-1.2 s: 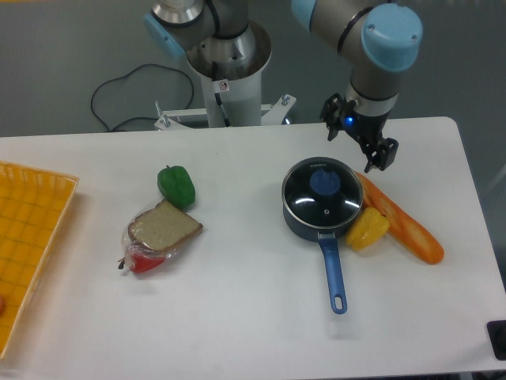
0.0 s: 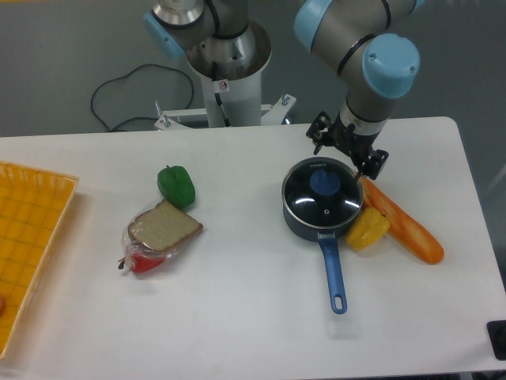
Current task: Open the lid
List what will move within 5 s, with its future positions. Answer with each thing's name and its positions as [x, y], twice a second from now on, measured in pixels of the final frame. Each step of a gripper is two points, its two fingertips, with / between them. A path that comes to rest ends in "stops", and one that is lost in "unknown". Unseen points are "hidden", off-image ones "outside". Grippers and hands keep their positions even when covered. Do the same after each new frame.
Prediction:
glass lid with blue knob: [323, 192] [323, 192] [323, 192] [323, 192] [323, 192] [323, 192] [324, 195] [326, 196] [312, 202] [286, 213] [259, 223]
gripper: [357, 177]/[320, 152] [350, 175]/[310, 158] [356, 196]/[314, 181] [351, 202]/[311, 184] [348, 199]/[310, 181] [346, 197]/[308, 179] [338, 193]/[313, 181] [339, 192]/[317, 181] [331, 198]/[308, 186] [296, 215]/[275, 197] [267, 222]/[248, 203]

